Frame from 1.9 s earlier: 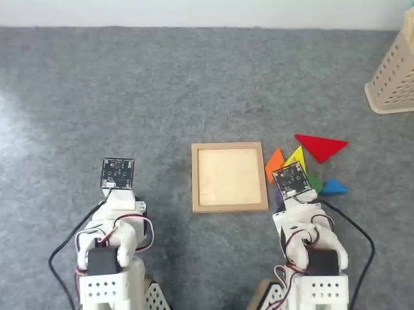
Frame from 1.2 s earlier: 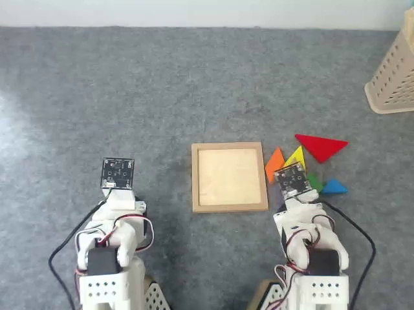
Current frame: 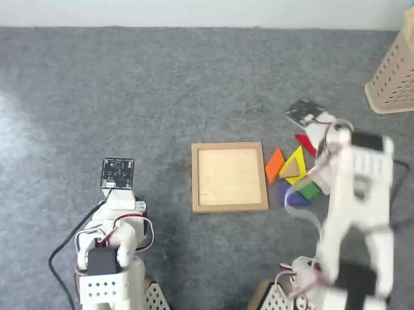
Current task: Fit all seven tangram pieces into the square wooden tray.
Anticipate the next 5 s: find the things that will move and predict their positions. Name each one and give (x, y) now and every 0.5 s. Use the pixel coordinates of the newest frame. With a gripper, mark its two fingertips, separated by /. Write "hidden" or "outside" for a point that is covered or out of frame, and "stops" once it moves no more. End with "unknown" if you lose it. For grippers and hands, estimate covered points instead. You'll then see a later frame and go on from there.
large red triangle: (322, 147) (322, 147) (322, 147) (320, 149) (319, 149) (318, 144) (324, 136) (328, 130) (328, 130) (298, 118) (236, 162)
right gripper: (322, 163)/(327, 158) (320, 154)/(325, 147) (320, 151)/(326, 140) (325, 149)/(331, 137) (327, 147)/(333, 135) (326, 143)/(336, 132) (328, 136)/(338, 129) (329, 132)/(337, 128) (325, 130)/(333, 128) (295, 118)/(303, 117) (233, 160)/(240, 156)

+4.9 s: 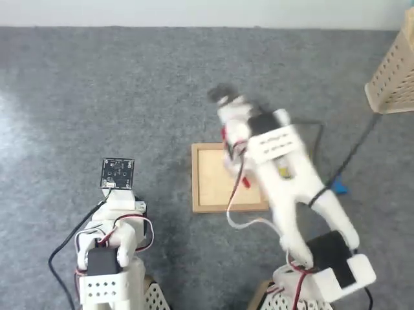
large red triangle: (238, 158) (226, 175) (223, 178) (222, 177) (222, 176) (224, 177) (225, 178) (226, 176) (226, 167) (227, 158) (231, 162)
right gripper: (235, 156)/(243, 153) (223, 173)/(230, 169) (222, 175)/(229, 169) (224, 173)/(231, 165) (225, 170)/(233, 160) (224, 160)/(232, 152) (226, 164)/(234, 158) (230, 177)/(237, 173) (234, 168)/(241, 164) (241, 152)/(247, 149) (247, 148)/(253, 144)

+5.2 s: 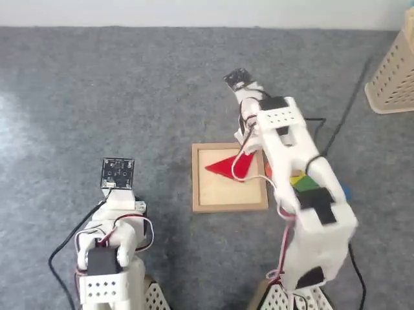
large red triangle: (234, 167) (234, 167) (234, 167) (230, 160) (230, 161) (230, 161) (230, 161) (229, 159) stops
right gripper: (248, 147)/(255, 143) (259, 148)/(267, 145) (238, 168)/(245, 165) (232, 159)/(239, 156) (232, 158)/(239, 155) (233, 161)/(240, 158) (236, 159)/(243, 156) (241, 154)/(248, 151) (245, 148)/(253, 146) (271, 155)/(278, 153) (297, 157)/(304, 157)

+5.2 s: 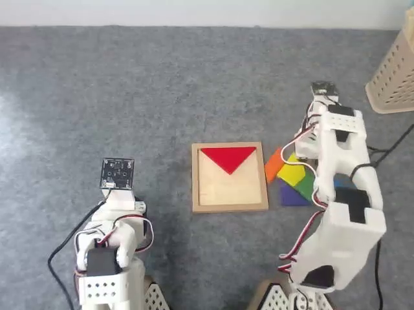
large yellow triangle: (294, 169) (294, 169) (294, 169) (293, 170) (292, 168) (291, 166) (287, 164) (265, 163) (243, 161) (222, 165) (209, 174)
orange parallelogram: (274, 165) (274, 165) (274, 165) hidden hidden hidden hidden hidden hidden hidden (273, 152)
right gripper: (306, 157)/(313, 157) (284, 156)/(293, 155) (272, 168)/(287, 165) (278, 161)/(296, 159) (282, 161)/(297, 159) (284, 163)/(295, 162) (281, 165)/(289, 163) (259, 162)/(268, 160) (238, 159)/(246, 156) (217, 161)/(226, 159) (204, 170)/(212, 168)

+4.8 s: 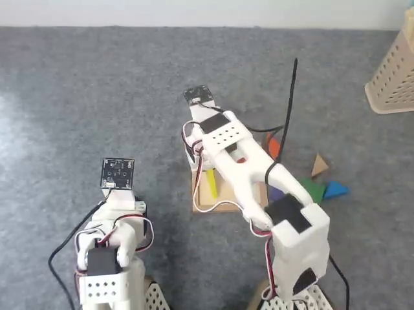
orange parallelogram: (273, 152) (273, 152) (273, 152) (273, 152) (273, 152) hidden (273, 152) (273, 152) (275, 149) (281, 146) (287, 143)
green square: (312, 192) (312, 192) (312, 192) (312, 192) (312, 192) hidden hidden (311, 182) hidden hidden hidden
right gripper: (206, 168)/(215, 166) (200, 172)/(208, 171) (198, 175)/(209, 173) (201, 172)/(216, 170) (208, 164)/(224, 161) (233, 160)/(248, 156) (279, 155)/(294, 152) (267, 149)/(285, 145) (270, 148)/(283, 145) (276, 145)/(287, 143) (283, 143)/(291, 140)

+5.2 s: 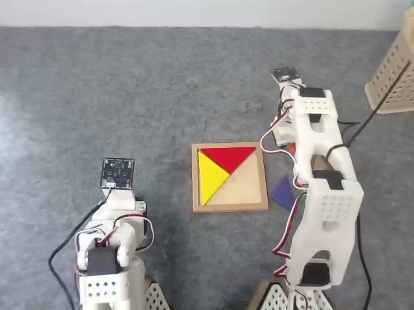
orange parallelogram: (290, 141) (265, 157) (241, 172) (244, 177) (248, 182) (250, 183) (250, 183) hidden hidden hidden hidden
right gripper: (285, 141)/(293, 139) (261, 153)/(269, 151) (236, 165)/(245, 163) (238, 170)/(247, 168) (242, 171)/(252, 168) (245, 170)/(255, 167) (241, 173)/(249, 170) (235, 178)/(243, 174) (229, 182)/(236, 178) (224, 182)/(232, 179) (223, 181)/(230, 178)

